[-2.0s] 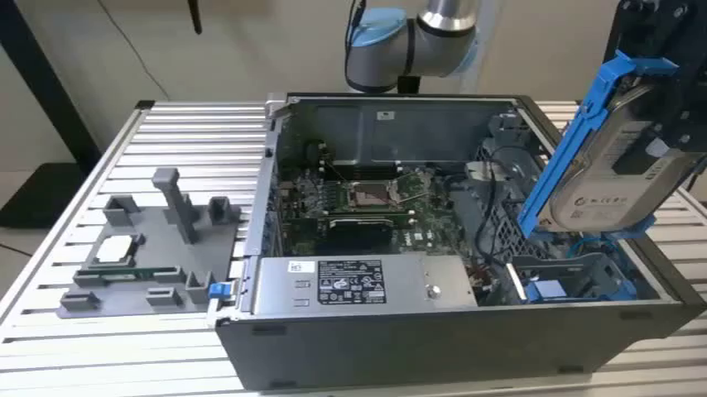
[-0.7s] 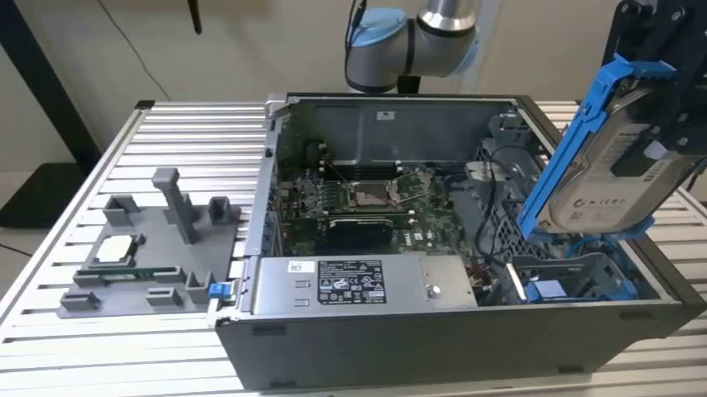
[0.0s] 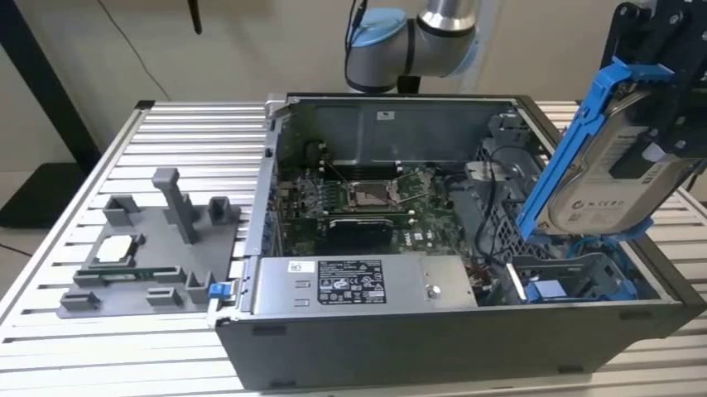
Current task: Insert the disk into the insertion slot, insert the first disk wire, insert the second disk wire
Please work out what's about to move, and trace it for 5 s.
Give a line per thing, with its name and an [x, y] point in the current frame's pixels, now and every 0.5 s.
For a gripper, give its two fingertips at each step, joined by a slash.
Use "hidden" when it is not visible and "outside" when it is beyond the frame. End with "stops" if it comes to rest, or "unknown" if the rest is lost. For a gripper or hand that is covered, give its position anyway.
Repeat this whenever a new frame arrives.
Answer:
hard disk in blue caddy: [619, 158] [617, 163] [616, 168] [614, 173] [613, 179] [611, 183] [610, 187] [608, 191] [606, 194] [606, 198] [608, 203]
gripper: [609, 173]/[609, 173] [608, 176]/[608, 176] [607, 183]/[607, 183] [605, 190]/[605, 190] [604, 192]/[604, 192] [603, 193]/[603, 193] [600, 197]/[600, 197] [597, 202]/[597, 202] [594, 207]/[594, 207] [594, 209]/[594, 209] [598, 212]/[598, 212]

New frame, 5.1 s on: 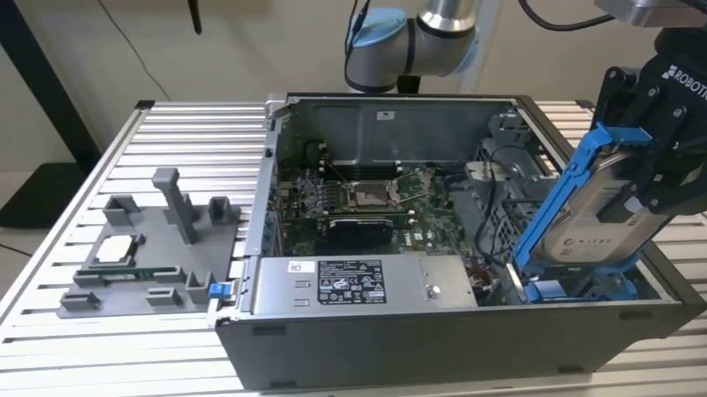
hard disk in blue caddy: [609, 204] [606, 208] [603, 211] [602, 213] [605, 215] [604, 218] [602, 221] [600, 224] [598, 227] [596, 230] [591, 235]
gripper: [597, 213]/[597, 213] [593, 216]/[593, 216] [591, 216]/[591, 216] [590, 216]/[590, 216] [593, 216]/[593, 216] [593, 218]/[593, 218] [591, 221]/[591, 221] [591, 224]/[591, 224] [590, 227]/[590, 227] [587, 230]/[587, 230] [583, 235]/[583, 235]

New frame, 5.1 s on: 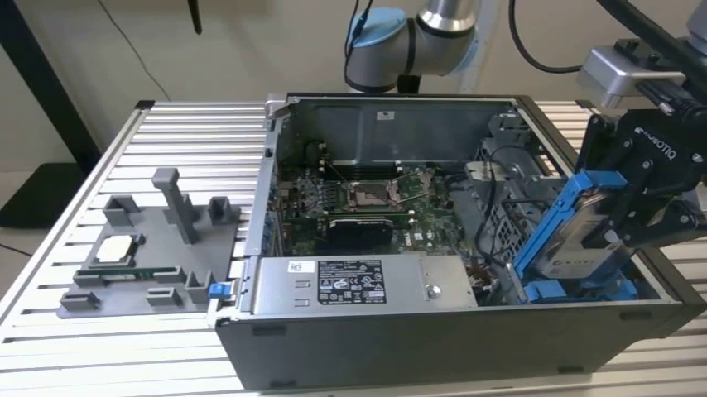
hard disk in blue caddy: [590, 236] [587, 239] [582, 247] [573, 262] [565, 276] [558, 288] stops
gripper: [583, 237]/[583, 237] [580, 240]/[580, 240] [580, 240]/[580, 240] [567, 202]/[610, 268] [567, 201]/[610, 268] [569, 198]/[613, 265] [565, 191]/[607, 257] [560, 185]/[602, 248] [559, 179]/[599, 242] [554, 177]/[593, 238] [549, 176]/[587, 235]

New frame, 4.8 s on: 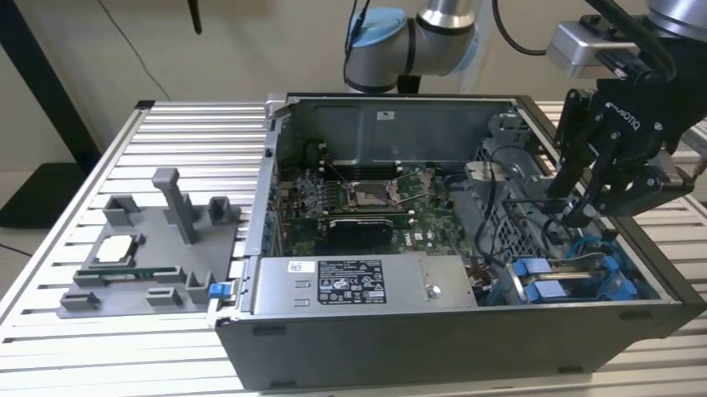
gripper: [551, 176]/[590, 236] [546, 175]/[583, 233] [544, 173]/[581, 231] [544, 173]/[580, 231] [543, 171]/[577, 229] [542, 168]/[575, 227] [542, 166]/[575, 225] [544, 166]/[577, 226] stops

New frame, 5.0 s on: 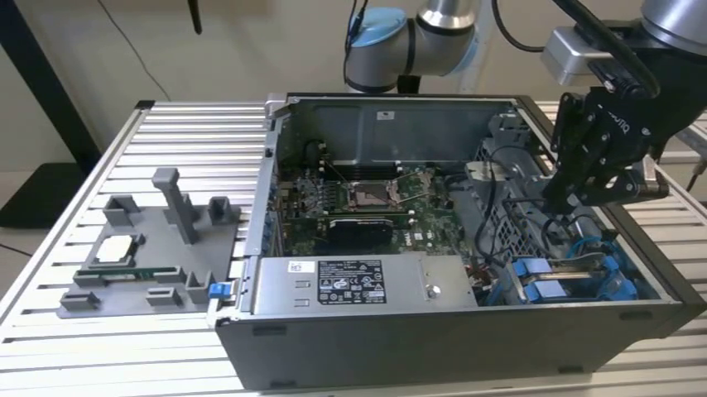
gripper: [544, 170]/[578, 231] [544, 170]/[578, 231] [545, 170]/[579, 231] [544, 171]/[577, 233] [553, 207]/[553, 207] [553, 207]/[553, 207] [553, 207]/[553, 207] [553, 208]/[553, 208] [556, 213]/[556, 213] [559, 220]/[559, 220] [562, 225]/[562, 225]

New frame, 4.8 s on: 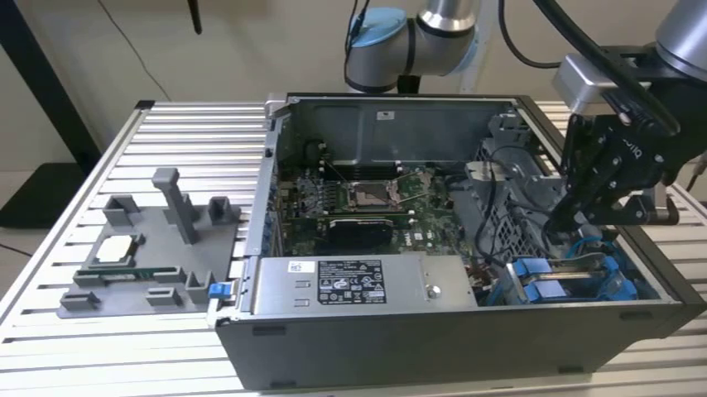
black disk wire: [528, 211] [529, 213] [535, 213] [539, 213] [543, 214] [547, 215] [550, 216] stops
gripper: [561, 223]/[561, 223] [562, 229]/[562, 229] [568, 232]/[568, 232] [577, 235]/[577, 235] [581, 240]/[581, 240] [585, 245]/[585, 245] stops

